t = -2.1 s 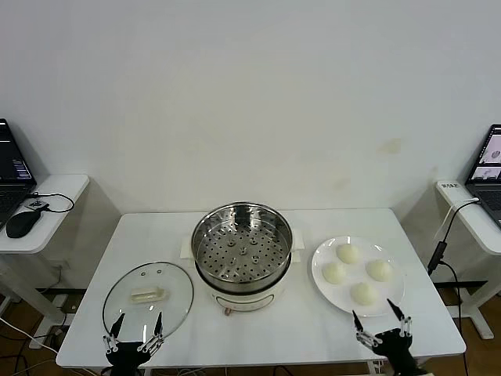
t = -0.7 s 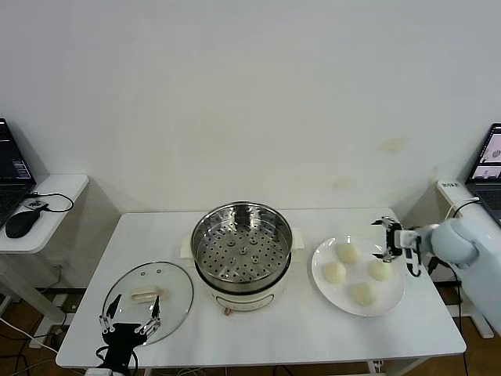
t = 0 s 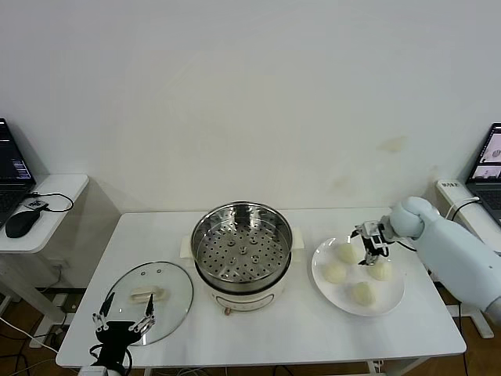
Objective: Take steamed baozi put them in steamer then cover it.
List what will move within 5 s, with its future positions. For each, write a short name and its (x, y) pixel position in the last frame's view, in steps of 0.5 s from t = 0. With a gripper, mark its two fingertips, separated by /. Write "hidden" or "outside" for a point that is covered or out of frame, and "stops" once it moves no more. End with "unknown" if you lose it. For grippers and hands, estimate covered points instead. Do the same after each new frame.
white baozi: (348, 253) (348, 253) (348, 253) (348, 251) (338, 237) (313, 210) (284, 200) (250, 217) (243, 226) stops
robot's left gripper: (114, 294)/(151, 295) (111, 291)/(149, 293) (110, 291)/(148, 292) (110, 291)/(148, 292) (116, 288)/(153, 290) (115, 285)/(152, 287) (109, 281)/(147, 283) (108, 280)/(147, 281) (107, 278)/(146, 279) (107, 277)/(146, 278) (105, 272)/(144, 274)
robot's right gripper: (353, 240)/(359, 265) (351, 241)/(357, 266) (348, 244)/(353, 264) (349, 243)/(353, 262) (350, 220)/(355, 240) (316, 186)/(323, 207) (261, 196)/(274, 215) (241, 213)/(258, 227) (235, 220)/(254, 231) (232, 214)/(256, 229) (254, 189)/(272, 213)

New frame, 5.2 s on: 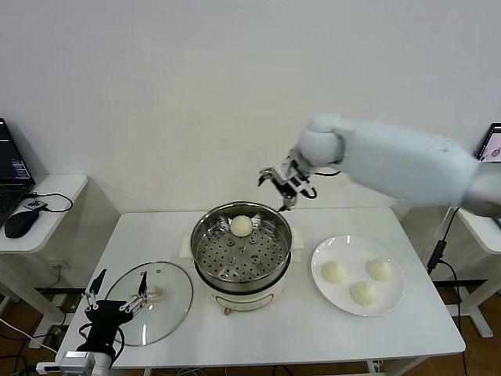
white baozi: (334, 273) (334, 273) (334, 273) (334, 273) (334, 273) (336, 268) (337, 249) (309, 210) (250, 217) (222, 234) (218, 242)
robot's left gripper: (105, 271)/(145, 273) (105, 268)/(145, 271) (101, 272)/(140, 275) (96, 273)/(136, 275) (96, 272)/(136, 274) (95, 272)/(135, 274) (92, 270)/(133, 272) (92, 267)/(133, 269) (88, 265)/(129, 266) stops
robot's right gripper: (279, 185)/(294, 212) (336, 216)/(349, 246) (346, 246)/(357, 274) (336, 257)/(347, 283) (331, 260)/(340, 285) (331, 263)/(338, 282) (338, 235)/(344, 254) (298, 196)/(303, 218) (239, 210)/(243, 233) (219, 227)/(222, 248) (218, 230)/(221, 255)

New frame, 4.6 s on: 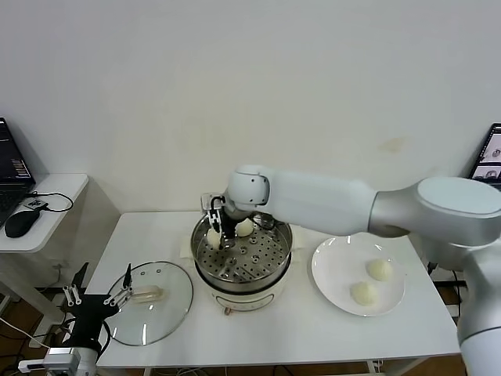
white baozi: (363, 293) (363, 293) (363, 293) (363, 293) (363, 293) (364, 292) (366, 289) (367, 285) (352, 243) (300, 221) (266, 228)
robot's left gripper: (87, 264)/(129, 265) (86, 262)/(128, 263) (87, 261)/(129, 262) (96, 263)/(136, 265) (98, 266)/(138, 268) (95, 268)/(135, 270) (93, 268)/(134, 270) (92, 268)/(133, 270) (94, 264)/(135, 267) (91, 264)/(132, 266) (86, 262)/(128, 263)
robot's right gripper: (218, 229)/(221, 250) (219, 228)/(223, 255) (260, 206)/(269, 234) (335, 229)/(348, 258) (359, 264)/(372, 293) (363, 278)/(375, 306) (360, 282)/(369, 306) (365, 279)/(371, 298) (353, 230)/(359, 249) (288, 205)/(297, 224) (236, 233)/(250, 250)

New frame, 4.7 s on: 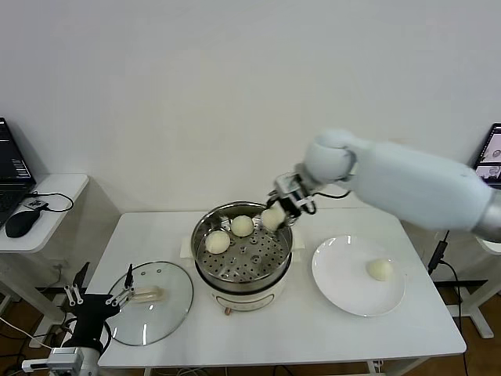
white baozi: (273, 219) (262, 235) (250, 251) (239, 267) stops
white baozi: (380, 269) (380, 269) (380, 269) (380, 269) (380, 269) (380, 269) (380, 269) (380, 269) (381, 268) (381, 262) (353, 224)
robot's right gripper: (262, 213)/(273, 232) (229, 245)/(245, 259) (227, 260)/(247, 273) (233, 240)/(259, 259) (298, 211)/(313, 239) (359, 238)/(369, 266) (381, 255)/(389, 282) (383, 257)/(389, 283) (381, 261)/(385, 282) (382, 254)/(386, 273) (358, 209)/(361, 230)

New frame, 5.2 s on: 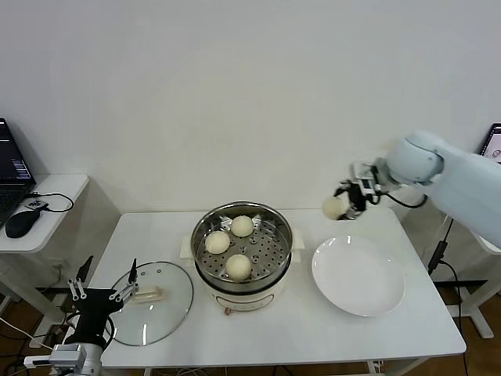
white baozi: (334, 208) (274, 216) (270, 228) (266, 240) (265, 245) stops
robot's left gripper: (91, 258)/(134, 260) (88, 259)/(131, 261) (88, 259)/(131, 260) (87, 259)/(130, 260) (88, 258)/(130, 259) (91, 263)/(132, 266) (88, 268)/(124, 278) (115, 279)/(132, 299) (130, 283)/(140, 304) (135, 273)/(144, 293) (138, 264)/(148, 284)
robot's right gripper: (333, 198)/(336, 220) (278, 208)/(279, 230) (266, 229)/(267, 251) (269, 231)/(270, 257) (273, 214)/(271, 244) (291, 198)/(275, 225) (344, 208)/(315, 223) (410, 248)/(375, 253) (436, 264)/(397, 265) (442, 274)/(403, 274) (436, 280)/(397, 280)

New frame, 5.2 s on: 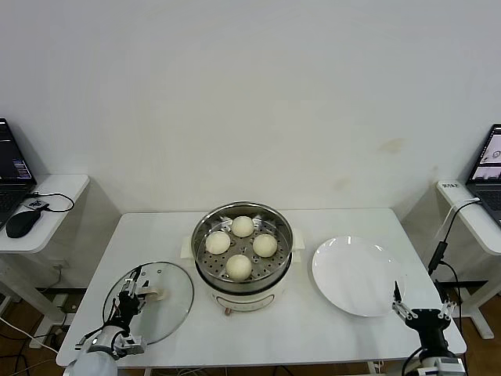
glass lid with cream handle: (148, 303) (141, 302) (120, 283) (112, 251) (164, 240) (214, 233) (235, 236) (241, 240) stops
robot's left gripper: (139, 265)/(148, 282) (138, 272)/(141, 277) (117, 256)/(118, 258) (102, 221)/(104, 223) (150, 209)/(152, 211) (203, 199)/(204, 201) (231, 202)/(231, 204) (237, 207)/(237, 209) (240, 210)/(240, 212) (238, 209)/(238, 214) (226, 210)/(232, 229)
robot's right gripper: (435, 281)/(397, 281) (428, 281)/(390, 282) (423, 280)/(386, 282) (414, 282)/(377, 284) (406, 286)/(370, 288) (392, 289)/(358, 293) (384, 292)/(350, 296) (377, 294)/(344, 299) (373, 295)/(341, 300) (372, 296)/(339, 301) (370, 298)/(337, 304)

